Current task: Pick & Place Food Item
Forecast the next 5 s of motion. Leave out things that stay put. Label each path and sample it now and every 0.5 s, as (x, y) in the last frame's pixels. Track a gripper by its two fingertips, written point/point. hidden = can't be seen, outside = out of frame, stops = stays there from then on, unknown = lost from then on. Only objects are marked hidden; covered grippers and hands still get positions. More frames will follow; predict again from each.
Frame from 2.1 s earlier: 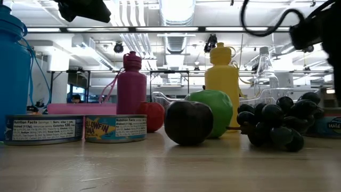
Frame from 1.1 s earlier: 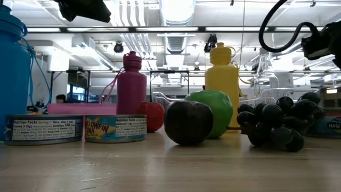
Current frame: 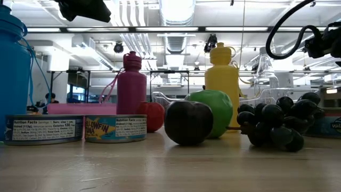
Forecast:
blue Wild Planet tuna can: (330, 123) (332, 122) (333, 120) (334, 117) (335, 113) (336, 109) (334, 109) (331, 110) stops

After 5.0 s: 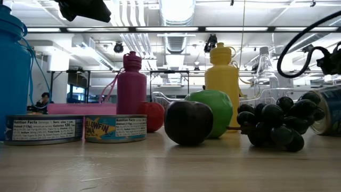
robot's right gripper: outside outside (327, 64)/(337, 70) (307, 55)/(317, 60) (304, 57)/(314, 61) (303, 59)/(315, 64) (300, 62)/(322, 69) (303, 71)/(328, 77) (301, 84)/(335, 86) (298, 87)/(340, 89) (296, 104)/(340, 103)

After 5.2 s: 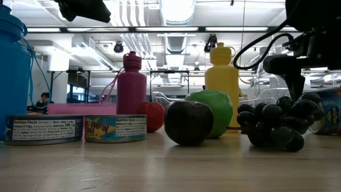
blue Wild Planet tuna can: (327, 111) (327, 111) (327, 111) (326, 111) (325, 110) (321, 106) (317, 103) (314, 98) (312, 89) (307, 73) (287, 55)
robot's right gripper: (296, 107)/(339, 106) (301, 105)/(330, 105) (304, 106)/(327, 104) (304, 105)/(327, 104) (304, 105)/(327, 104) (305, 106)/(326, 103) (302, 99)/(321, 97) (294, 92)/(312, 92) (294, 85)/(312, 85) (289, 65)/(304, 66) (275, 45)/(288, 50)

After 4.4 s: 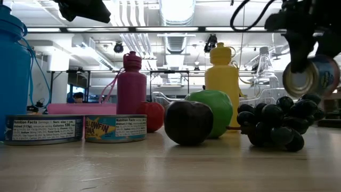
blue Wild Planet tuna can: (312, 77) (292, 60) (277, 47) (266, 38) (241, 32) (220, 51) hidden hidden hidden hidden hidden
robot's right gripper: (294, 72)/(311, 72) (278, 47)/(292, 52) (267, 37)/(278, 42) (258, 31)/(268, 35) (234, 24)/(243, 28) (214, 51)/(222, 53) (205, 77)/(214, 79) (200, 89)/(209, 90) (204, 94)/(213, 95) (205, 96)/(215, 97) (205, 98)/(215, 100)

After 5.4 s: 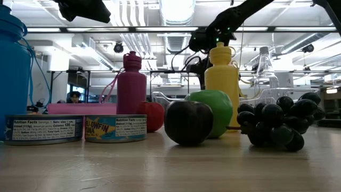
robot's right gripper: (203, 95)/(213, 96) (205, 59)/(215, 62) (207, 32)/(216, 35) (216, 31)/(219, 36) (217, 41)/(219, 46) (215, 39)/(217, 44) (214, 39)/(217, 44) (214, 39)/(217, 44) (215, 42)/(217, 47) (217, 46)/(219, 50) (217, 46)/(219, 50)

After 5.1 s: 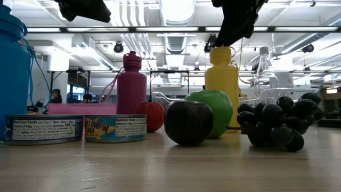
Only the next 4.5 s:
yellow water bottle: (222, 90) (222, 90) (222, 90) (222, 90) (222, 77) (225, 63) (232, 55) (240, 50) (253, 67) (249, 72)
robot's right gripper: (217, 46)/(219, 50) (217, 46)/(218, 49) (217, 46)/(218, 48) (217, 47)/(218, 48) (219, 36)/(220, 38) (226, 23)/(227, 26) (239, 16)/(240, 18) (245, 16)/(247, 17) (249, 42)/(251, 42) (244, 47)/(247, 47)

